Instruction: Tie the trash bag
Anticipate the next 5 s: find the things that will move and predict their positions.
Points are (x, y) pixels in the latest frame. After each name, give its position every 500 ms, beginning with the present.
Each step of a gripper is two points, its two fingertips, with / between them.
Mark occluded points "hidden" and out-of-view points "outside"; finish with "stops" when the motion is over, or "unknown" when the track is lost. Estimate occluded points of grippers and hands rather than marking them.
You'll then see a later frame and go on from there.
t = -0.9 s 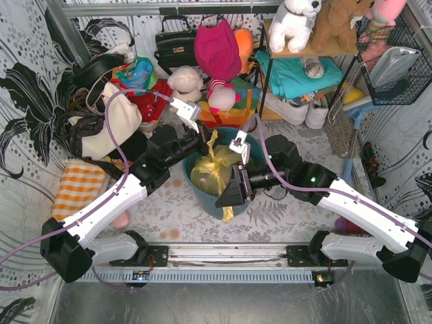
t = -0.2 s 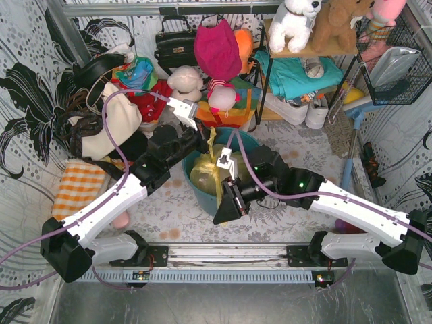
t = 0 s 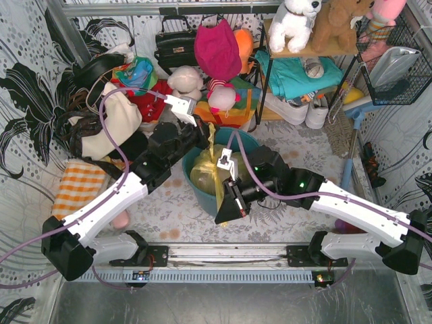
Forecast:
yellow trash bag: (219, 170) (219, 169) (221, 168) (218, 165) (215, 160) (212, 159) (211, 160) (202, 158) (201, 159) (201, 162) (202, 165)
teal trash bin: (223, 171) (223, 171) (223, 171) (222, 171) (213, 165) (213, 165) (213, 165) (202, 166) stops
left gripper: (211, 137)/(209, 140) (212, 117)/(210, 120) (215, 118)/(212, 121) (220, 103)/(217, 106) (224, 106)/(221, 109) (212, 100)/(210, 103) (211, 101)/(208, 105) (203, 80)/(200, 85) (202, 82)/(198, 91) (200, 83)/(191, 106) (186, 103)/(173, 123)
right gripper: (216, 224)/(215, 221) (214, 220)/(213, 217) (216, 222)/(215, 218) (214, 210)/(213, 206) (216, 211)/(216, 207) (211, 205)/(211, 201) (209, 203)/(209, 199) (200, 157)/(201, 153) (190, 125)/(192, 121) (184, 114)/(201, 93) (229, 112)/(239, 89)

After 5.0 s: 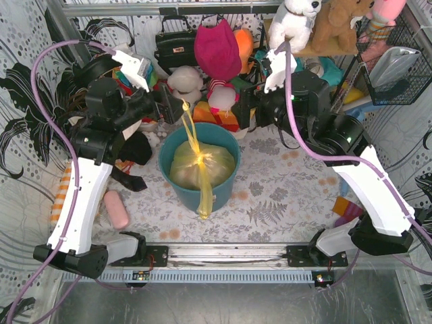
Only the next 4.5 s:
left gripper: (186, 104)/(172, 124) (180, 124)/(168, 143) (151, 132)/(130, 140) (147, 142)/(114, 157) (150, 144)/(114, 156) (152, 146)/(114, 154) (155, 148)/(115, 152) (158, 154)/(116, 155) stops
right gripper: (232, 112)/(242, 89) (254, 120)/(258, 90) (295, 133)/(315, 116) (305, 151)/(344, 158) (303, 152)/(343, 159) (301, 153)/(341, 159) stops

